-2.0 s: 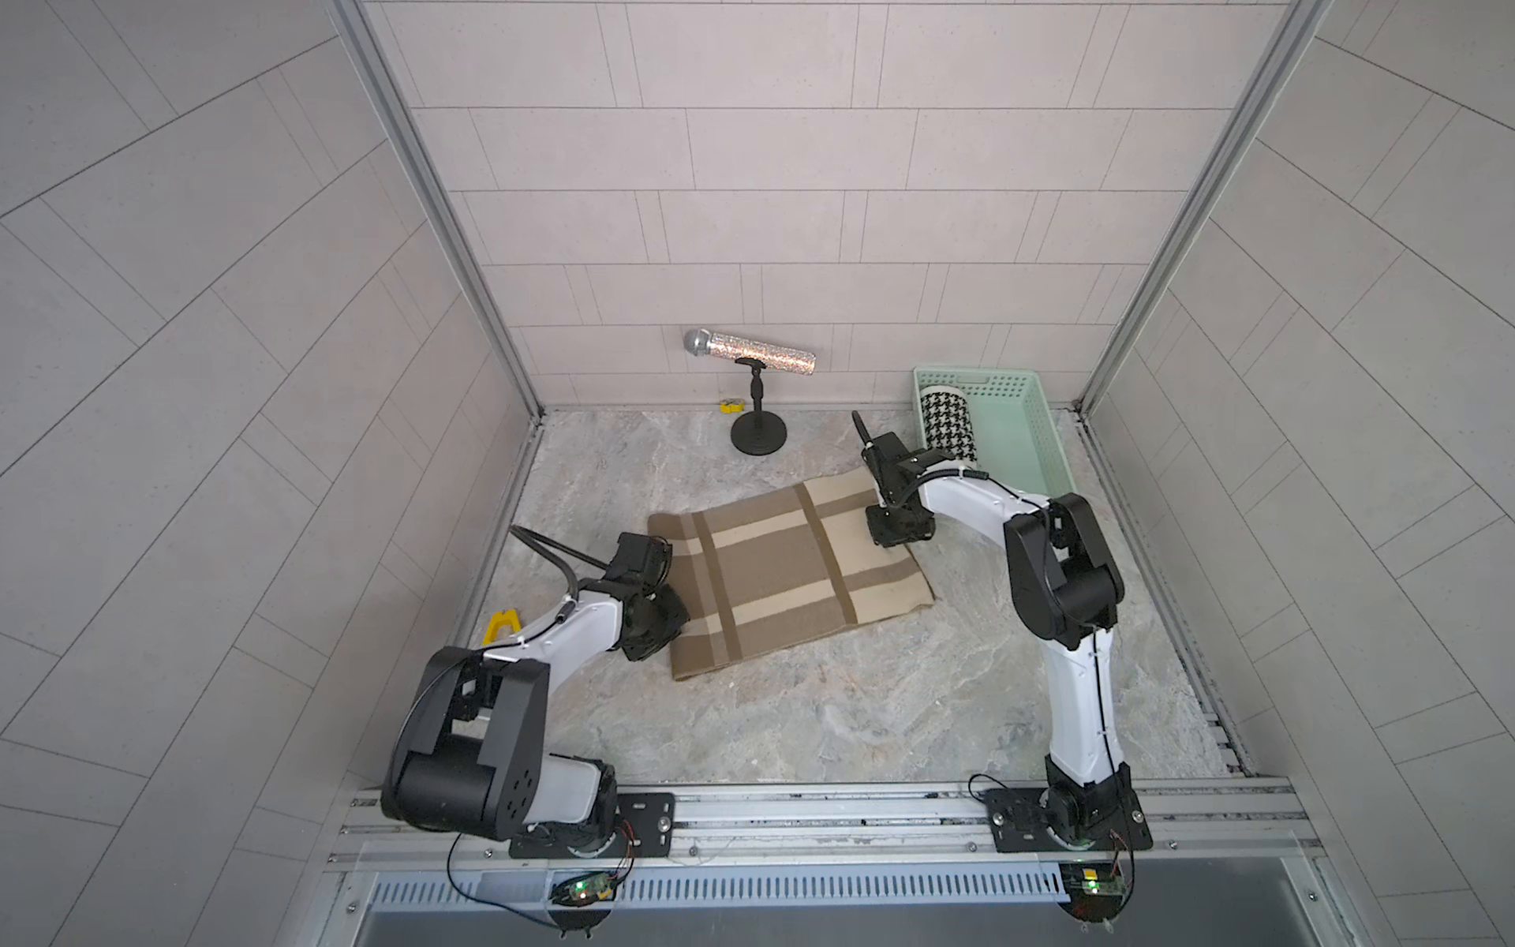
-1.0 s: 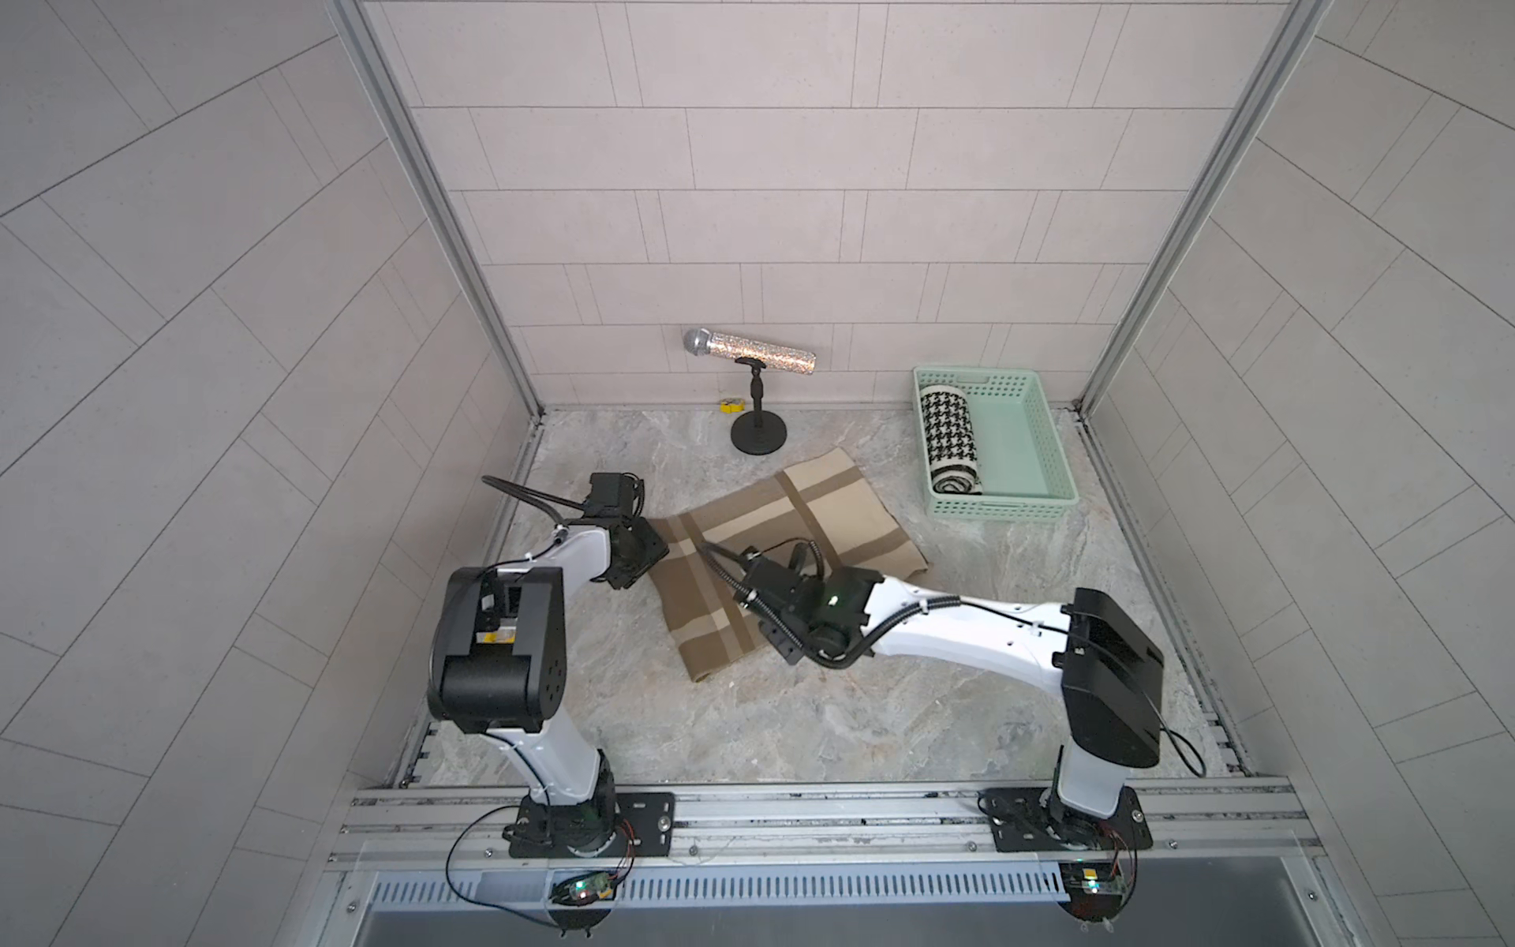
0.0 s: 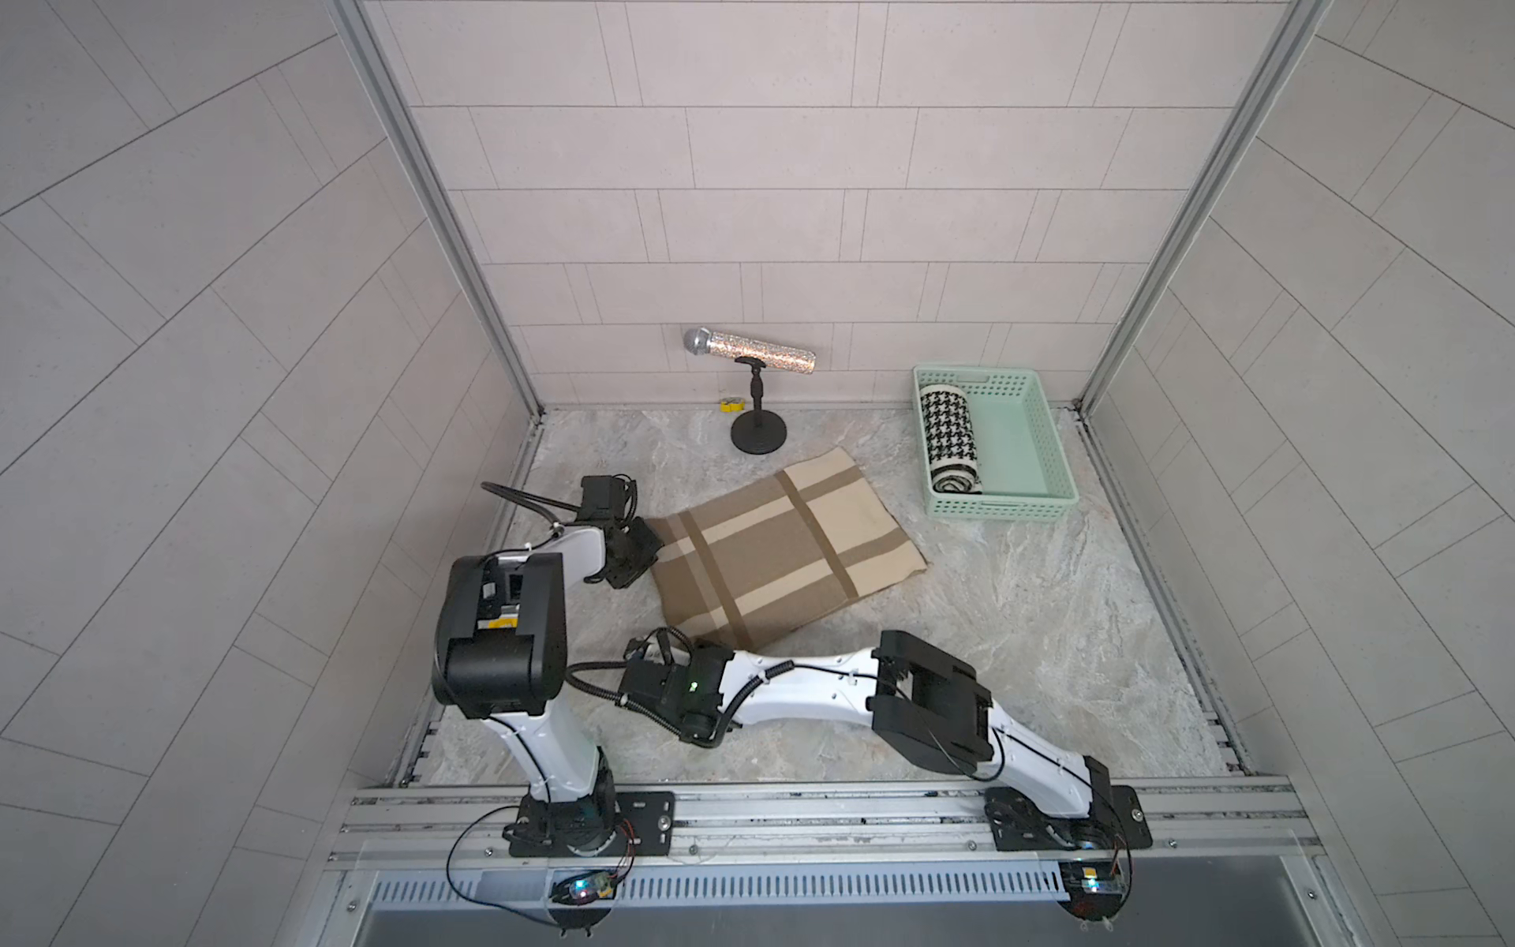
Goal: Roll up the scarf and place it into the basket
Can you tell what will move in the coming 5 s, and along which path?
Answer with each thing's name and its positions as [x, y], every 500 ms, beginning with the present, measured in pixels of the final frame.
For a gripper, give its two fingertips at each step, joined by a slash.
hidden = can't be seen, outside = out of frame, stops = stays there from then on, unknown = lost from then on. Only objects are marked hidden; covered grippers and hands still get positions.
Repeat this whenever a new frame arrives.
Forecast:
left gripper: [653, 556]/[660, 545] [674, 551]/[683, 541] [694, 545]/[704, 536] [705, 539]/[715, 530] [706, 537]/[718, 528] [708, 537]/[720, 527] [711, 537]/[723, 526] [704, 518]/[700, 494] [701, 522]/[693, 494] [706, 548]/[708, 527] [709, 570]/[718, 556]
right gripper: [708, 658]/[698, 646] [728, 670]/[717, 654] [747, 679]/[735, 660] [753, 671]/[742, 653] [718, 645]/[709, 631] [725, 633]/[715, 619] [736, 651]/[726, 636] [743, 663]/[727, 641] [755, 663]/[737, 639] [767, 659]/[751, 639] [775, 651]/[761, 634]

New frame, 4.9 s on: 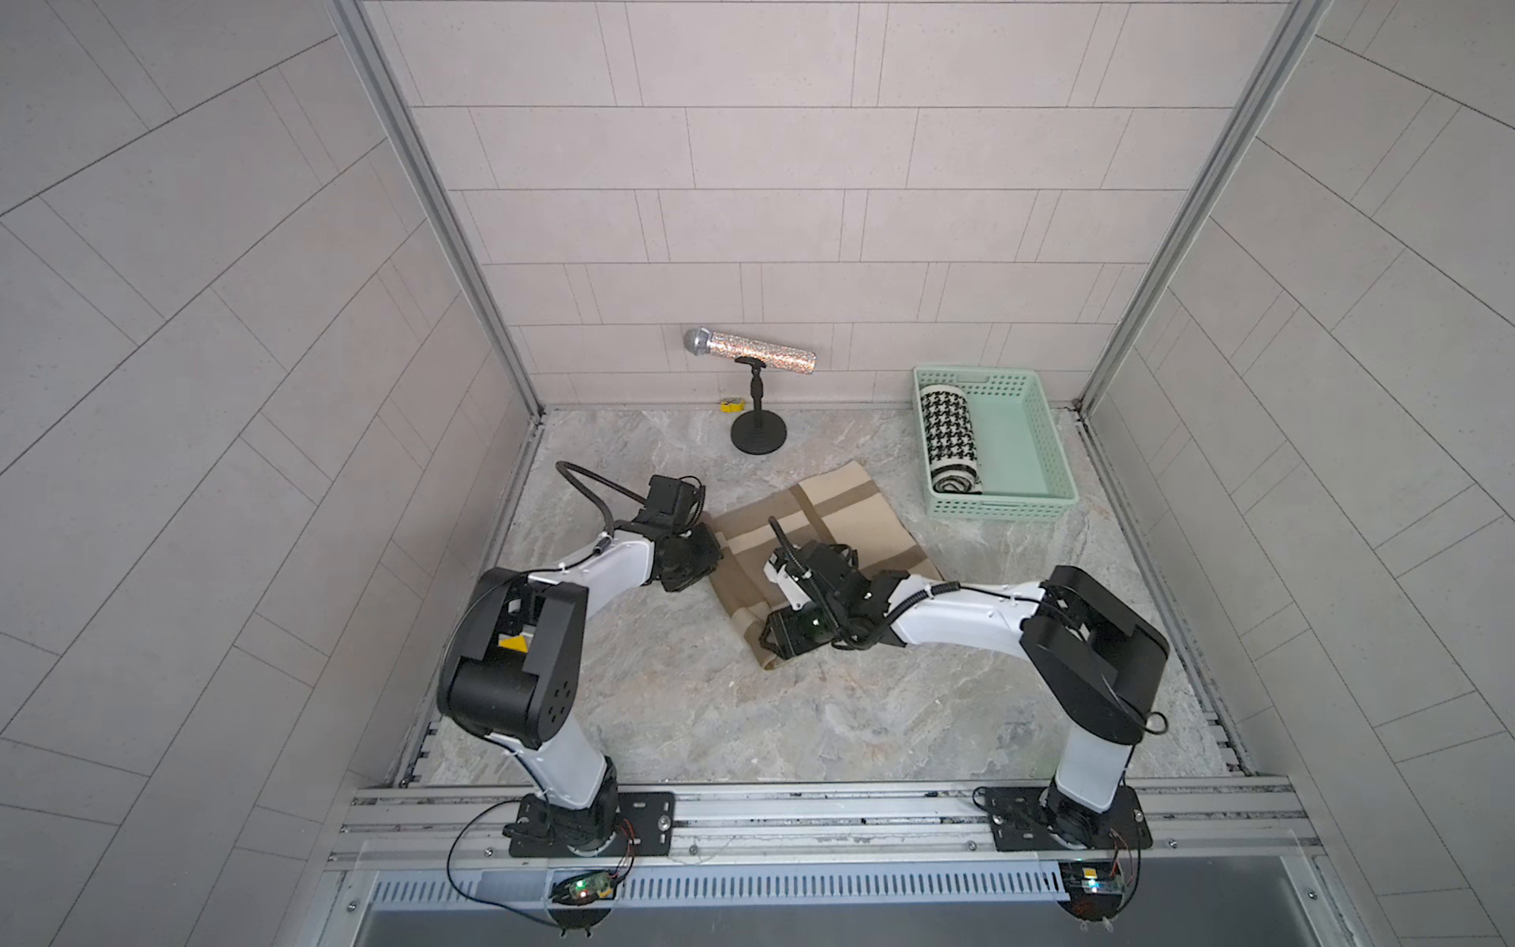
brown plaid scarf: [814, 556] [807, 559] [808, 555] [811, 550] [823, 548] [828, 547] [831, 546] [832, 541] [833, 534] [835, 526] [827, 539]
left gripper: [710, 568]/[720, 554] [703, 575]/[713, 563] [708, 566]/[711, 547] [720, 543]/[706, 507] [725, 563]/[718, 535] [736, 568]/[740, 552] [736, 563]/[744, 551] [733, 557]/[741, 543] [736, 546]/[740, 528] [740, 535]/[739, 513] [740, 541]/[735, 516]
right gripper: [776, 656]/[762, 639] [767, 630]/[755, 616] [781, 628]/[769, 612] [804, 653]/[792, 632] [802, 640]/[791, 628] [801, 634]/[792, 624] [805, 644]/[793, 631] [810, 658]/[794, 639] [811, 646]/[795, 626] [812, 634]/[797, 614] [801, 632]/[788, 617]

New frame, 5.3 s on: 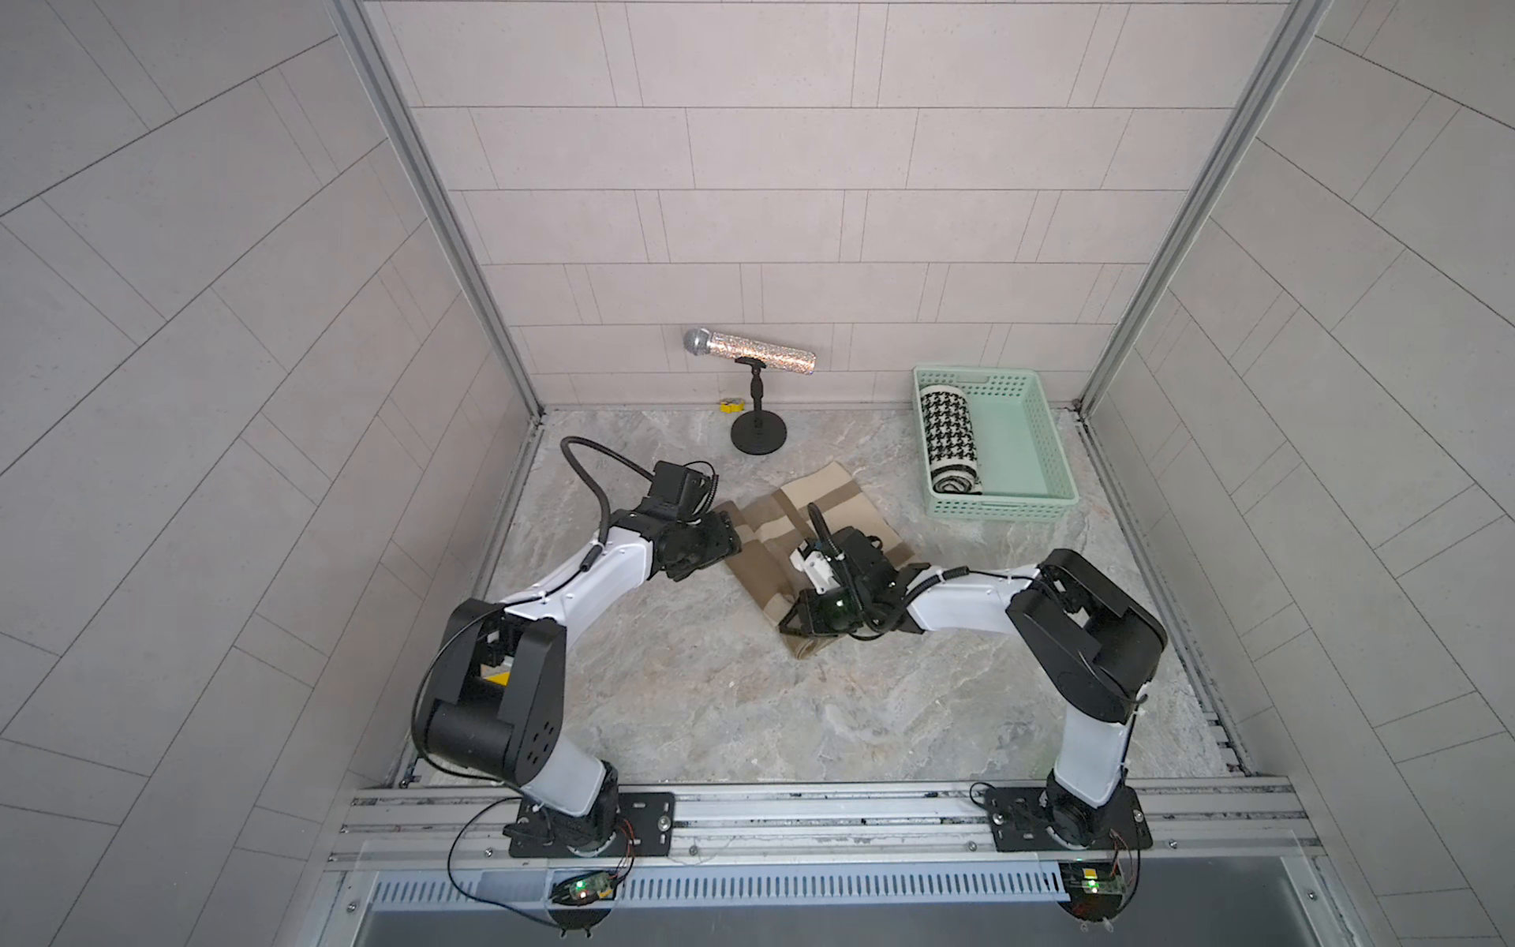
left gripper: [739, 552]/[731, 526] [741, 567]/[747, 554] [727, 571]/[736, 561] [717, 573]/[727, 563] [722, 564]/[728, 549] [734, 550]/[731, 522] [742, 556]/[744, 537] [748, 561]/[757, 552] [747, 560]/[757, 552] [746, 559]/[757, 552] [740, 554]/[748, 543]
right gripper: [791, 634]/[779, 625] [791, 639]/[781, 630] [795, 650]/[783, 638] [796, 653]/[782, 640] [797, 654]/[783, 639] [812, 661]/[799, 640] [812, 649]/[800, 633] [806, 642]/[795, 632] [801, 634]/[791, 622] stops

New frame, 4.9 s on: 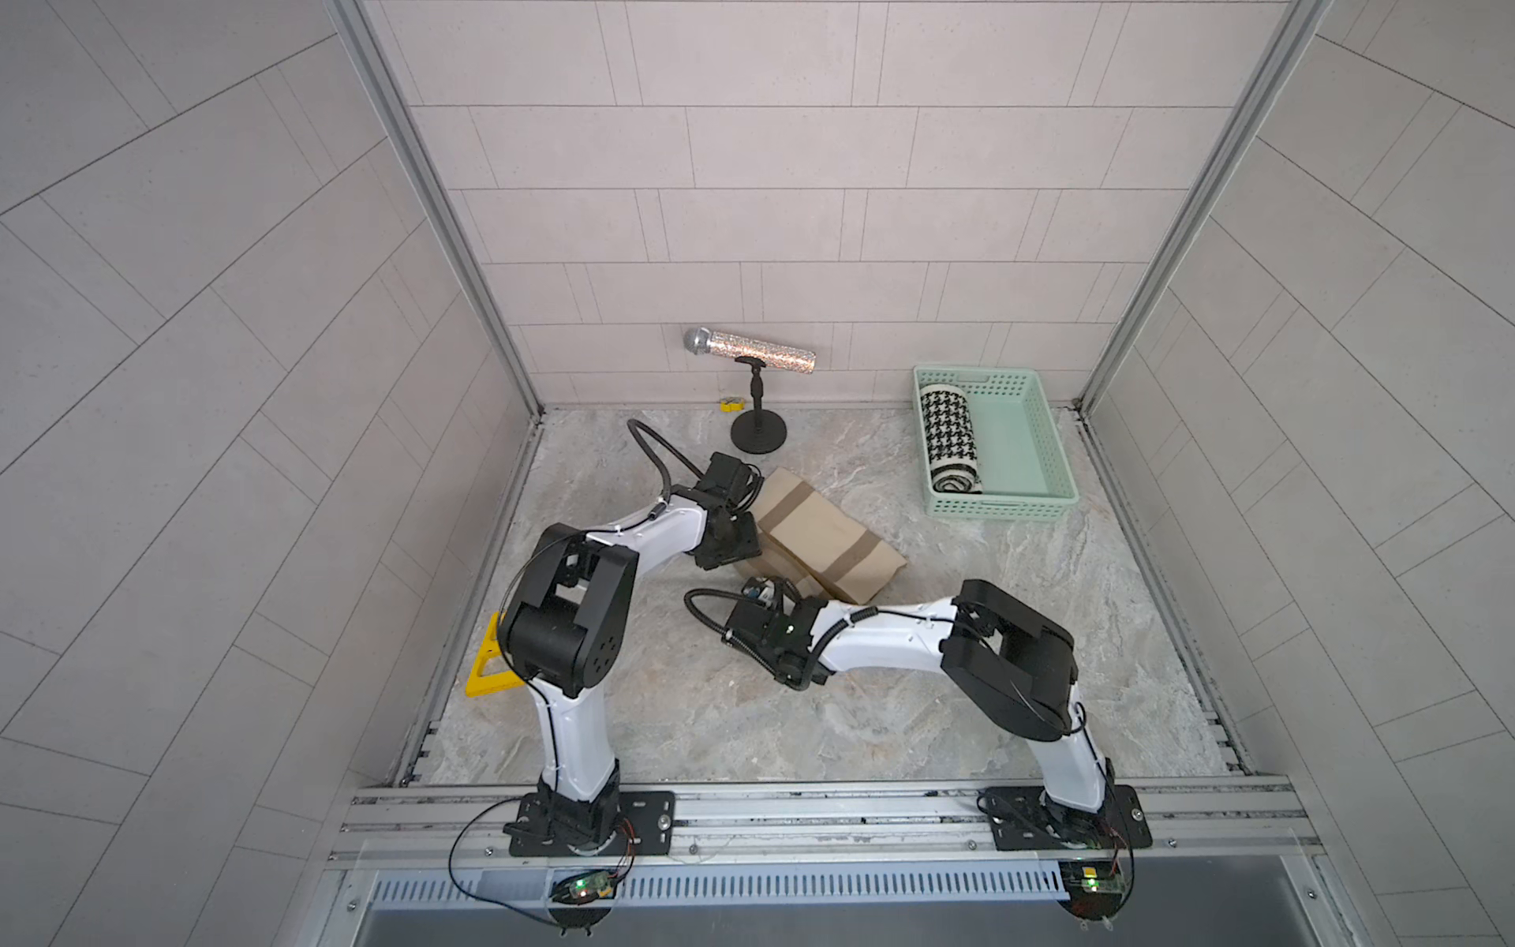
brown plaid scarf: [814, 563] [800, 573] [802, 575] [810, 575] [818, 573] [796, 596] [782, 608] [782, 606] [783, 605] [786, 598] [791, 589]
left gripper: [746, 559]/[757, 552] [715, 535]/[710, 507] [734, 573]/[727, 542] [767, 559]/[760, 530] [768, 556]/[773, 541] [746, 576]/[758, 568] [735, 583]/[747, 576] [739, 578]/[751, 572] [741, 568]/[747, 552] [748, 563]/[754, 546] [760, 563]/[772, 556]
right gripper: [793, 618]/[784, 604] [798, 675]/[781, 649] [807, 649]/[798, 639] [807, 634]/[798, 627] [823, 631]/[813, 622] [842, 630]/[831, 616] [818, 638]/[801, 625] [789, 684]/[770, 665] [808, 679]/[792, 660] [826, 646]/[812, 632] [829, 625]/[817, 616]

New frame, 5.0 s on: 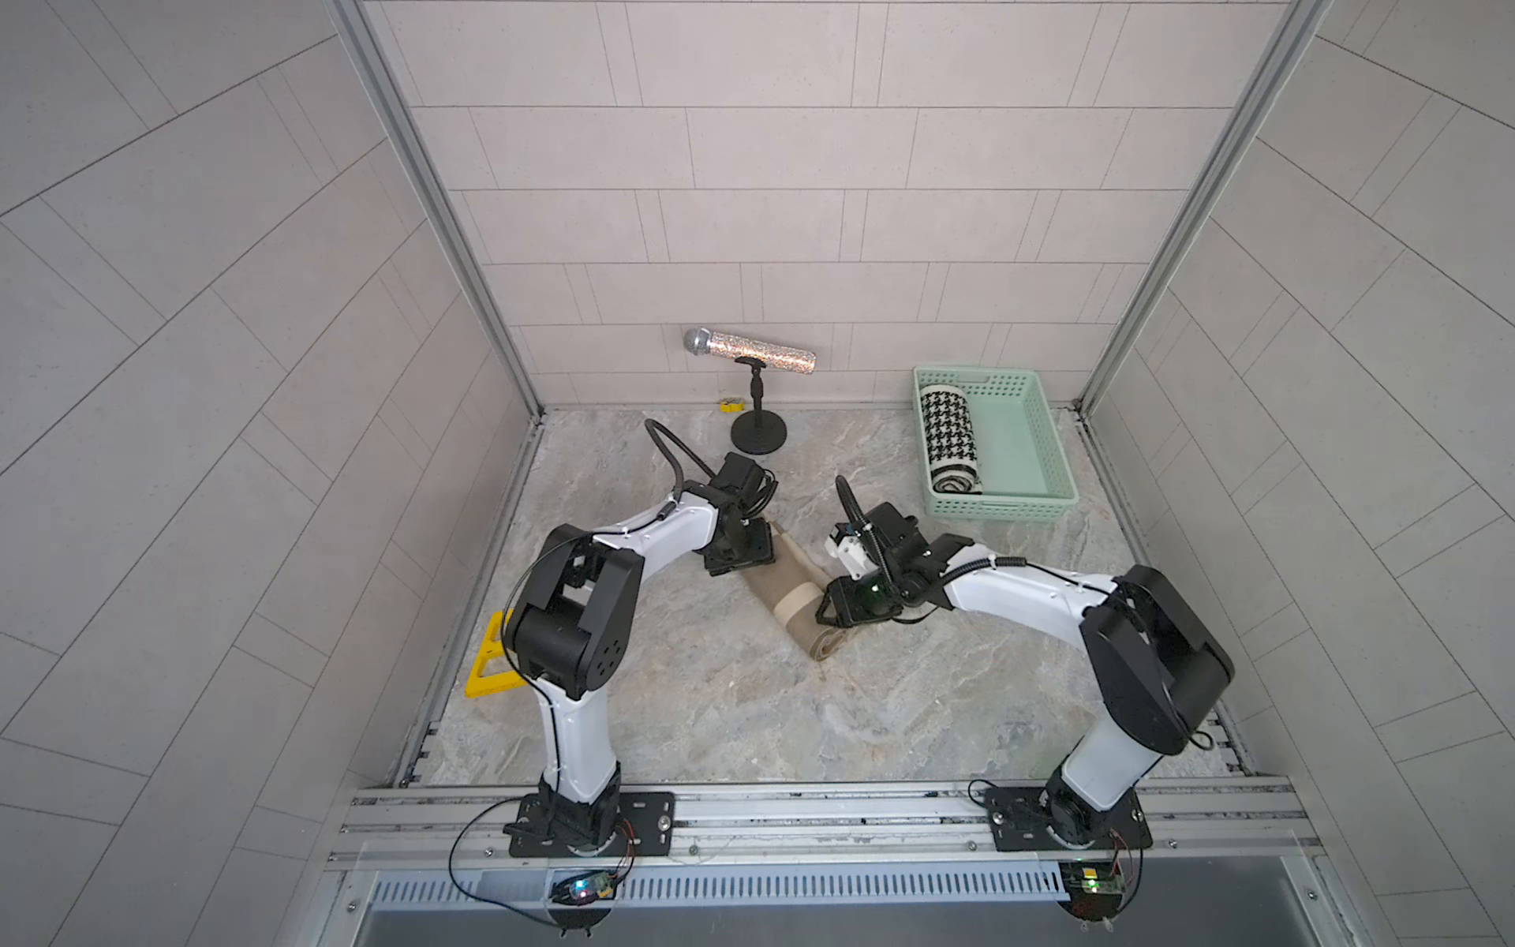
brown plaid scarf: [791, 590] [790, 588] [788, 590] [790, 583] [797, 577] [806, 578] [811, 585] [819, 589] [831, 593] stops
left gripper: [760, 563]/[772, 556] [760, 559]/[772, 552] [759, 557]/[771, 550] [759, 546]/[769, 538] [767, 522]/[773, 510] [780, 511]/[787, 500] [767, 503]/[771, 487] [772, 531]/[776, 514] [795, 576]/[801, 563] [806, 594]/[813, 582] [809, 593]/[816, 581]
right gripper: [829, 625]/[817, 616] [827, 663]/[811, 640] [805, 689]/[784, 666] [818, 671]/[799, 647] [832, 668]/[816, 642] [841, 670]/[825, 645] [845, 676]/[829, 655] [847, 660]/[831, 643] [854, 632]/[836, 618] [833, 619]/[837, 600] [814, 622]/[833, 599]

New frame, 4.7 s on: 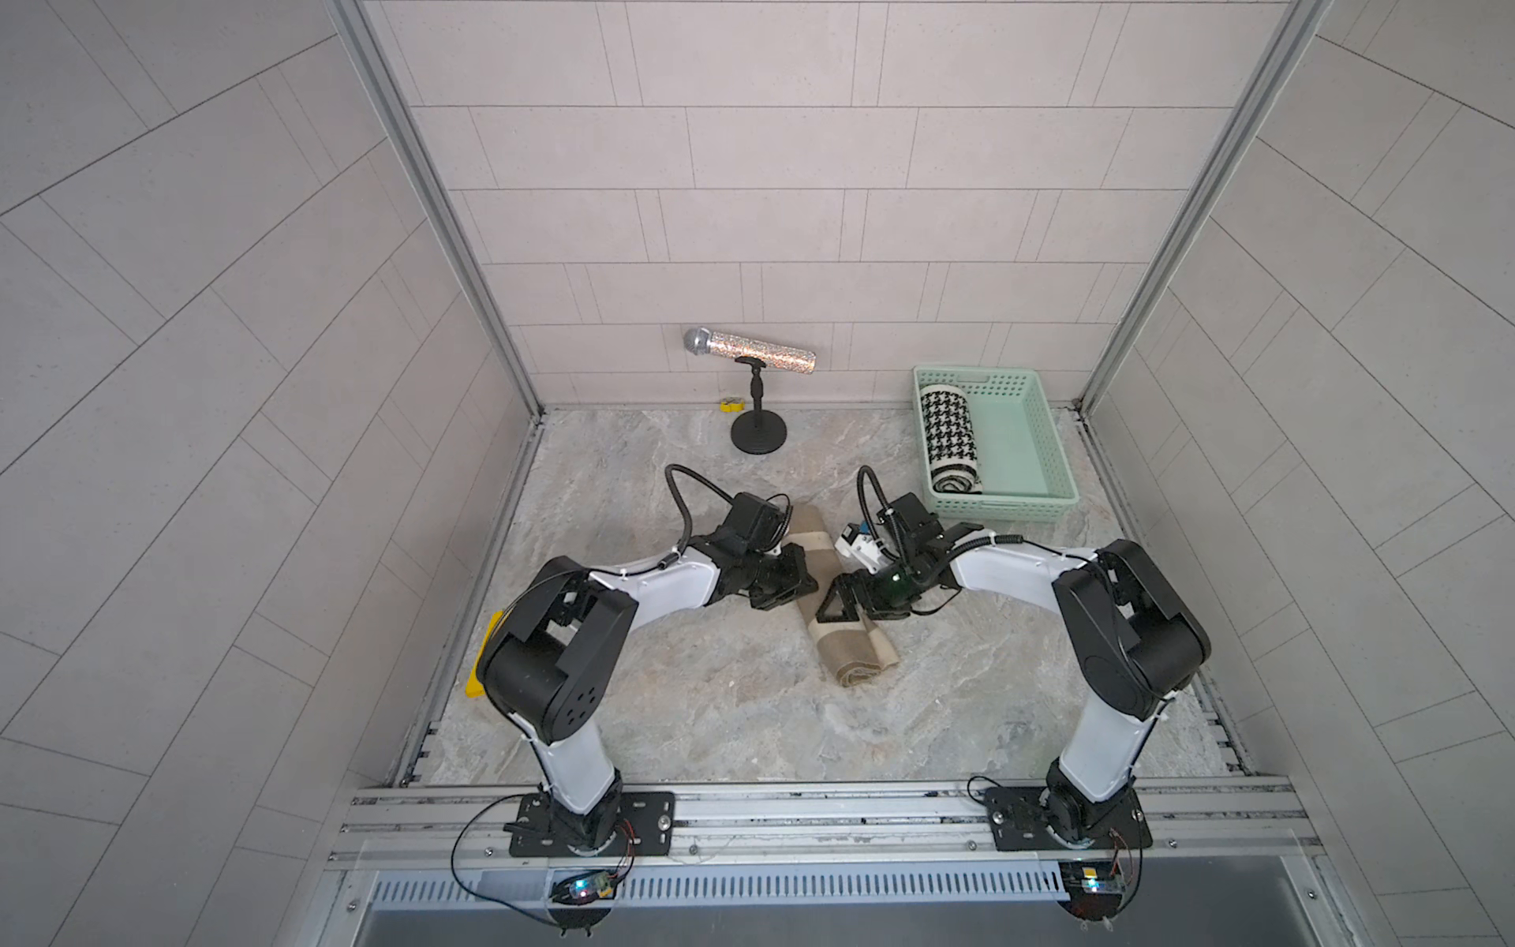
brown plaid scarf: [836, 594] [829, 597] [821, 592] [819, 561] [909, 443] [974, 437] [1017, 427] [1007, 436] [1016, 449] [1030, 452] [1030, 452]
left gripper: [807, 594]/[814, 582] [810, 592]/[817, 580] [805, 585]/[812, 573] [715, 521]/[694, 490] [705, 528]/[684, 497] [704, 537]/[684, 505] stops
right gripper: [817, 618]/[836, 594] [812, 625]/[831, 601] [819, 623]/[838, 599] [814, 575]/[836, 561] [900, 452]/[923, 440] [966, 443]/[984, 433] [1005, 439]/[1019, 430] [998, 450]/[1012, 438] [1014, 471]/[1025, 453] [1034, 470]/[1042, 448] [1016, 495]/[1018, 466]

